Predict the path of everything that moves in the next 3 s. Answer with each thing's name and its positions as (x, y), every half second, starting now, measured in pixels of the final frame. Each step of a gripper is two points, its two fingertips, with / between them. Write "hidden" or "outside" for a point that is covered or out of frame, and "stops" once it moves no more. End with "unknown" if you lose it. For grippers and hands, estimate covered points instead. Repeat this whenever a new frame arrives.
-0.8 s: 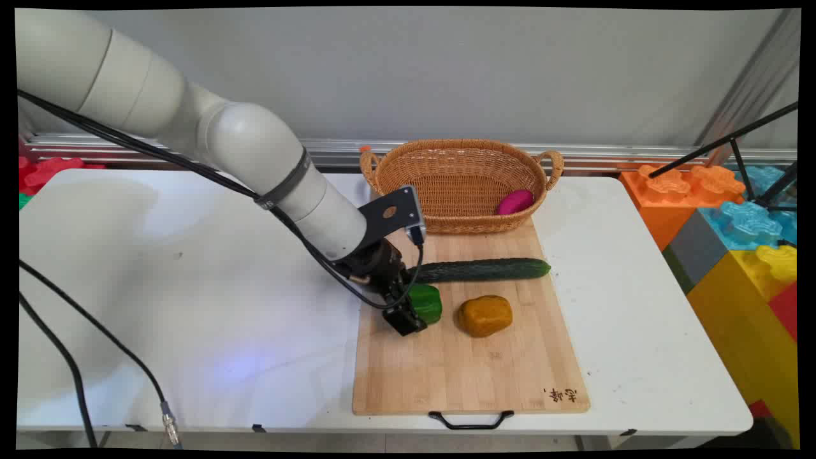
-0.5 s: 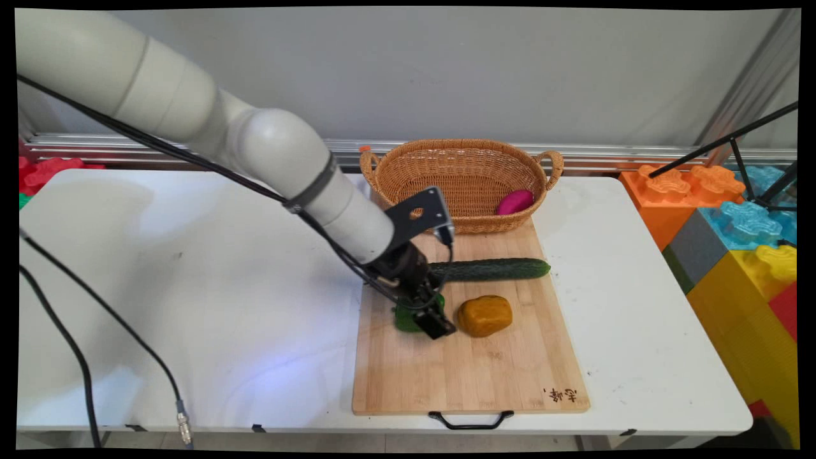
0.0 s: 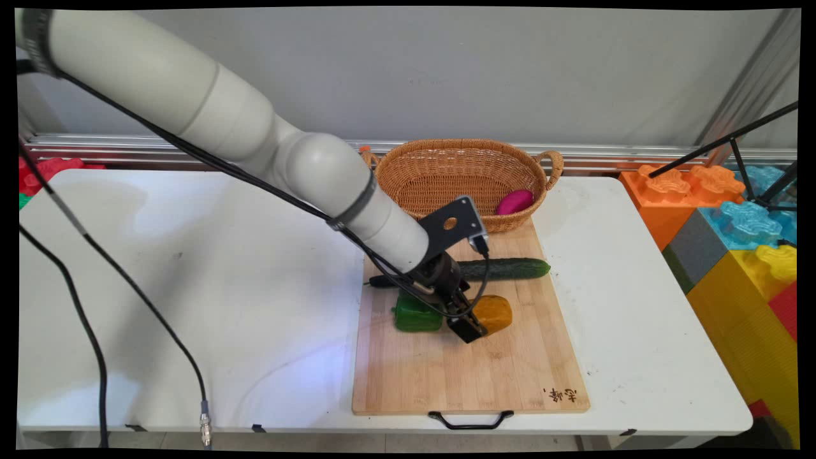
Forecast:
yellow-brown potato: (485, 315) (490, 311) (504, 289) (509, 215) (501, 169) (491, 167) (481, 166)
black robot gripper: (477, 337)/(471, 302) (492, 332)/(484, 301) (513, 308)/(505, 280) (520, 232)/(511, 207) (513, 185)/(504, 162) (504, 183)/(496, 161) (495, 181)/(488, 161)

